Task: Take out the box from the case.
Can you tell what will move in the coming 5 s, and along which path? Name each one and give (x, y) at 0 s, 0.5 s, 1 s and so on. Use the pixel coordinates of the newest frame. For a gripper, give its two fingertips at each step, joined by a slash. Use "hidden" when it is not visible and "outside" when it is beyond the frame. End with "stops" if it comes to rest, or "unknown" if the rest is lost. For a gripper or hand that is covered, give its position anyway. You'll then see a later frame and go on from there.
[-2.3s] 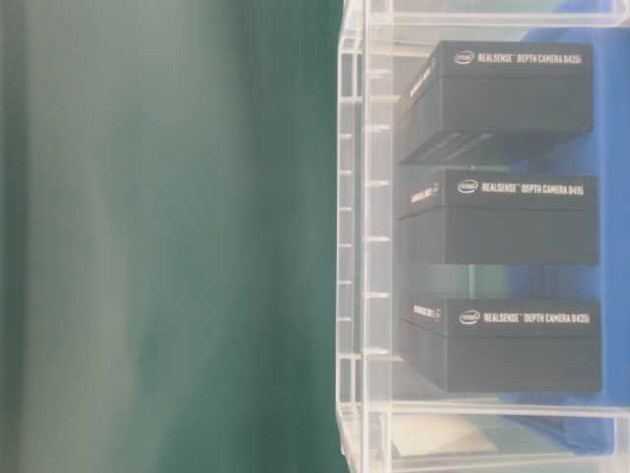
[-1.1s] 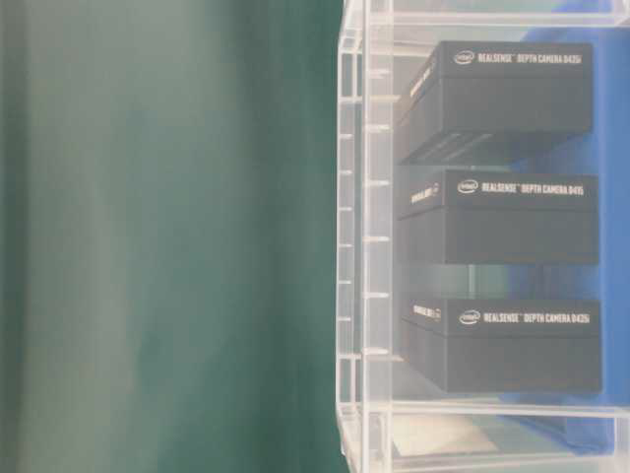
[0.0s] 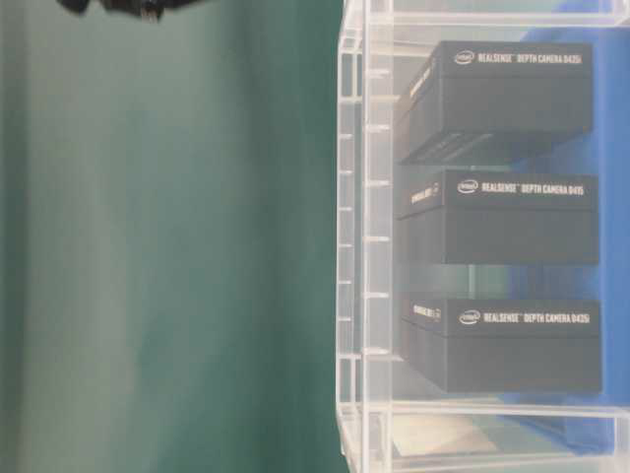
robot's right gripper: outside (275, 130)/(289, 22) (278, 241)/(297, 131) (281, 285)/(303, 175) (281, 285)/(303, 174) (287, 285)/(307, 175) (302, 287)/(320, 176) (328, 282)/(342, 173) (368, 285)/(380, 177) (401, 283)/(410, 176) (440, 284)/(448, 178)

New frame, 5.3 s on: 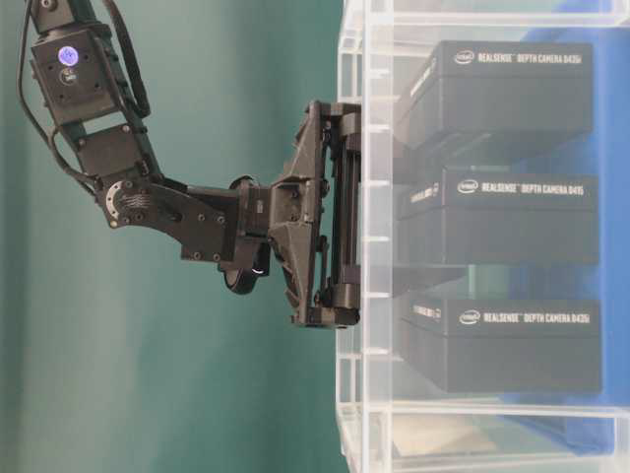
black RealSense D415 box: (500, 217) (500, 206) (500, 207) (479, 214) (407, 215) (312, 197) (253, 194) (234, 194) stops
robot's right gripper: (446, 284)/(453, 178) (452, 260)/(456, 181) (450, 264)/(457, 186) (432, 271)/(439, 193) (366, 265)/(373, 186) (261, 251)/(273, 172) (194, 242)/(206, 163) (184, 242)/(197, 162) stops

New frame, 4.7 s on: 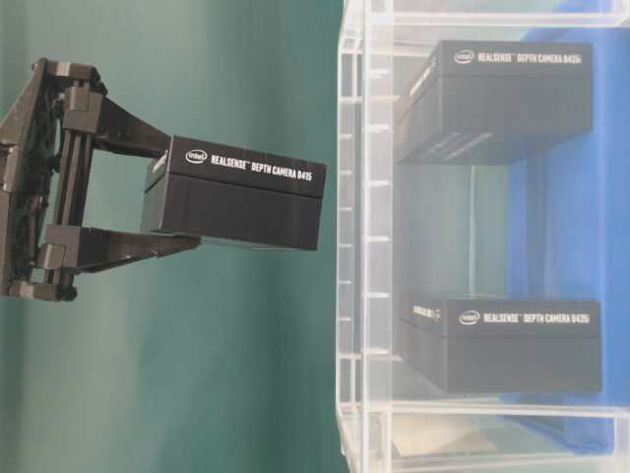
black RealSense D415 box: (235, 193) (232, 200) (216, 172) (179, 128) (175, 118) (377, 126) (554, 123) (610, 138) (623, 131) (628, 139) (628, 159)
robot's right gripper: (184, 242)/(197, 162) (178, 250)/(192, 166) (153, 251)/(167, 142) (104, 238)/(127, 88) (88, 233)/(115, 73) (233, 254)/(256, 90) (502, 236)/(526, 72) (590, 250)/(618, 92) (627, 228)/outside outside (620, 287)/outside

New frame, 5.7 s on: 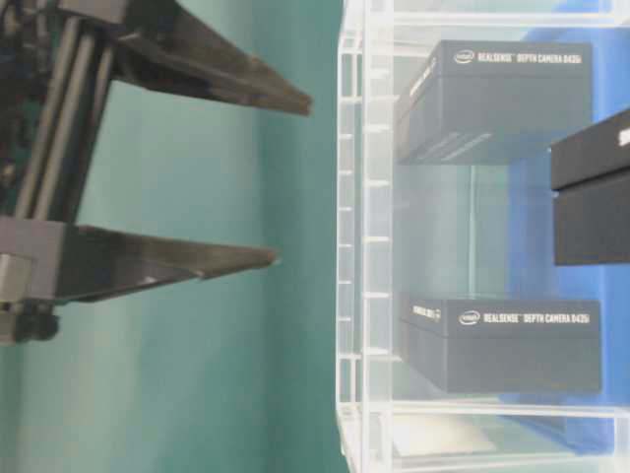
robot's left gripper: outside outside outside outside outside outside outside outside outside outside/(214, 439) (239, 416)/(225, 313)
robot's right gripper: (253, 278)/(294, 105) (234, 243)/(268, 69) outside outside outside outside outside stops

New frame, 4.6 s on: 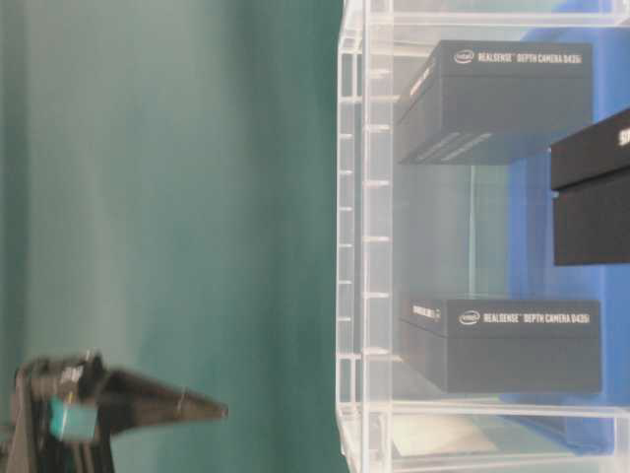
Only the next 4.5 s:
robot's left gripper: outside/(216, 408) (242, 398)/(227, 294) (252, 373)/(239, 268) (261, 378)/(249, 272) (270, 376)/(258, 270) (288, 378)/(277, 272) (361, 383)/(351, 278) (399, 378)/(389, 275) (425, 386)/(419, 284) (441, 383)/(432, 282)

